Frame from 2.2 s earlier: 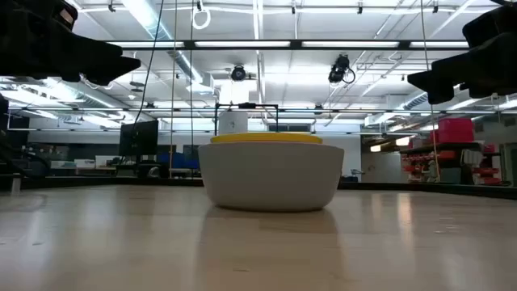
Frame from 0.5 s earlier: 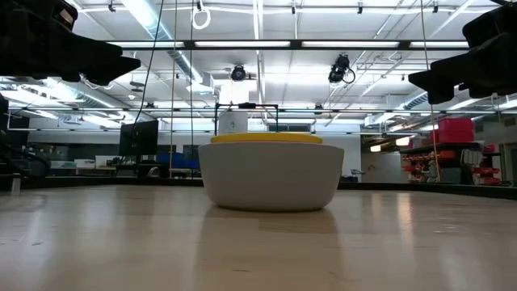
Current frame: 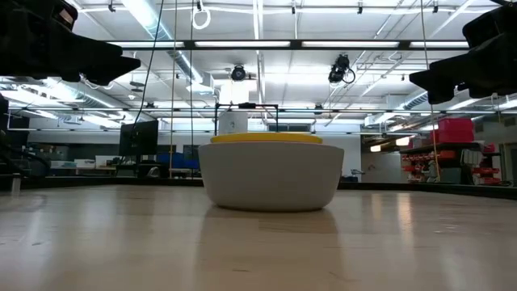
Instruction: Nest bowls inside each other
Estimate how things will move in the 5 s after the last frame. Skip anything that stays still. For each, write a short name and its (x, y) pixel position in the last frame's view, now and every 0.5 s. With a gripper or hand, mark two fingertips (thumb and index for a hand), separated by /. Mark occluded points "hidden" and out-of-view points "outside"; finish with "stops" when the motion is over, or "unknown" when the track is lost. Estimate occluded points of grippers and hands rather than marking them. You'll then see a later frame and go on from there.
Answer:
purple bowl: hidden hidden hidden hidden (212, 73) (119, 83) (261, 122) (361, 177) (368, 185) (364, 187) (363, 188)
red bowl: hidden hidden hidden hidden hidden hidden (84, 108) (119, 160) (173, 185) stops
blue bowl: hidden hidden hidden hidden hidden hidden (240, 119) (360, 161) (372, 160) hidden hidden
yellow bowl: (267, 157) (267, 157) (267, 157) (242, 108) (218, 58) hidden (71, 107) (88, 95) (99, 47) hidden hidden
hand on the left: outside outside outside outside (234, 12)/(182, 81) outside outside (125, 59)/(91, 40) (125, 50)/(89, 20) outside outside
hand on the right: outside outside outside outside (321, 144)/(291, 125) (322, 137)/(299, 134) (307, 101)/(319, 148) (373, 133)/(382, 136) (363, 154)/(374, 139) outside outside
robot's left gripper: (140, 64)/(123, 53) (141, 66)/(125, 42) (142, 67)/(128, 48) (142, 63)/(128, 53) stops
robot's right gripper: (430, 70)/(410, 80) (420, 36)/(405, 49) (422, 21)/(406, 39) stops

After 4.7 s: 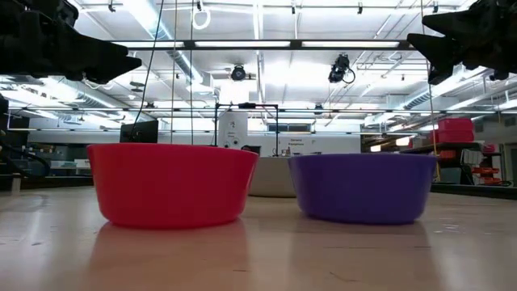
purple bowl: (363, 188) (363, 188) (363, 188) (363, 188) (363, 188) (363, 188) (366, 178) (372, 161) (378, 144) (350, 145) (313, 151)
robot's left gripper: (142, 63)/(128, 53) (142, 63)/(128, 53) (142, 63)/(128, 52) (141, 82)/(126, 66) (142, 87)/(123, 74) (142, 94)/(127, 80) (143, 105)/(128, 93) stops
robot's right gripper: (422, 22)/(407, 39) (423, 21)/(406, 40) (426, 14)/(407, 38) (408, 85)/(399, 99) (396, 112)/(392, 122) (365, 95)/(360, 112) (351, 113)/(345, 134) (365, 164)/(362, 176) (356, 184)/(356, 184) (281, 127)/(281, 127) (292, 145)/(292, 145)

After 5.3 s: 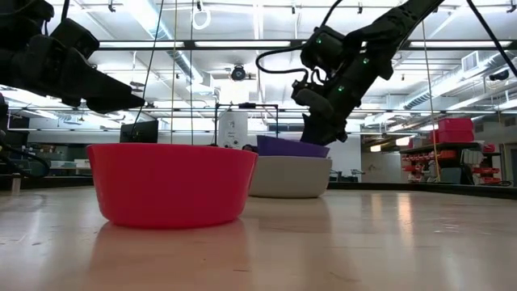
red bowl: (173, 185) (173, 185) (173, 185) (172, 185) (176, 173) (204, 130) (241, 145) (278, 160) hidden hidden hidden
robot's left gripper: (144, 105)/(131, 94) (143, 106)/(131, 95) (144, 106)/(131, 95) (143, 106)/(131, 95) (143, 106)/(131, 96) (143, 106)/(131, 96) (143, 106)/(131, 96) (143, 106)/(131, 96) (143, 106)/(131, 96) (143, 106)/(131, 96) (144, 113)/(132, 105)
robot's right gripper: (296, 157)/(296, 157) (280, 146)/(288, 151) (258, 108)/(263, 123) (216, 148)/(227, 163) (222, 170)/(223, 171) (242, 96)/(242, 96) (289, 125)/(289, 125) (301, 150)/(301, 150) (289, 149)/(296, 153) (320, 105)/(329, 111) (485, 123)/(493, 132)

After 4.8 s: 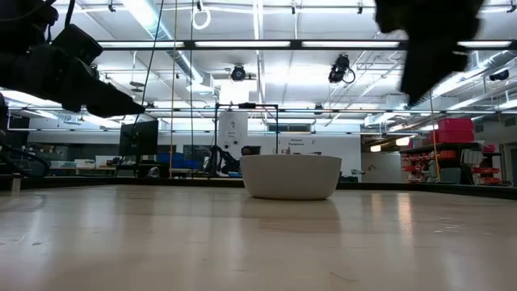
blue bowl: hidden hidden hidden (484, 165) (374, 109) (320, 140) (289, 159) (283, 165) stops
robot's left gripper: (144, 112)/(131, 104) (144, 113)/(132, 105) (144, 113)/(133, 105) (144, 113)/(133, 104) (144, 113)/(133, 105) (144, 114)/(133, 106) (144, 115)/(133, 106) (144, 115)/(133, 106) (127, 130)/(104, 106) (46, 113)/outside outside
robot's right gripper: (401, 94)/(410, 106) outside outside outside (360, 94)/(360, 94) (317, 127)/(317, 127) (307, 161)/(307, 161) (285, 142)/(293, 147) (280, 92)/(289, 103) (302, 58)/(310, 73) (322, 37)/(329, 55)

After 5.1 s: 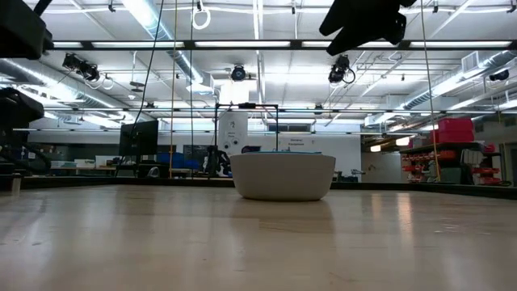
yellow bowl: hidden (12, 164) (137, 135) (257, 121) (273, 141) (275, 160) stops
robot's left gripper: outside (20, 150)/(19, 150) (206, 83)/(206, 83) (267, 96)/(267, 96) (272, 131)/(272, 131) (279, 160)/(279, 160) (282, 151)/(281, 146) (283, 144)/(282, 140) (251, 38)/(231, 19) (134, 35)/(96, 3) (121, 56)/(80, 26)
robot's right gripper: (324, 35)/(331, 53) (335, 22)/(340, 39) (351, 38)/(358, 47) (355, 75)/(362, 83) (359, 85)/(364, 92) (361, 91)/(366, 97) (361, 91)/(366, 99) (363, 94)/(367, 101) (380, 69)/(382, 76) (394, 4)/(390, 17) outside

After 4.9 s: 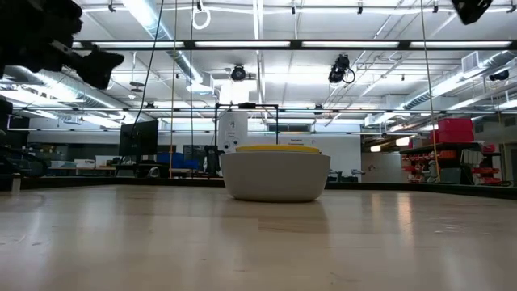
robot's left gripper: (123, 60)/(82, 31) (122, 58)/(82, 27) (124, 61)/(87, 32) (126, 72)/(93, 45) (135, 89)/(121, 69) (131, 107)/(122, 93) (135, 99)/(129, 85) (137, 81)/(122, 62) stops
robot's right gripper: outside outside outside/(455, 19) (399, 64)/(392, 71) (394, 93)/(392, 96) (395, 100)/(392, 103) (395, 116)/(391, 117) stops

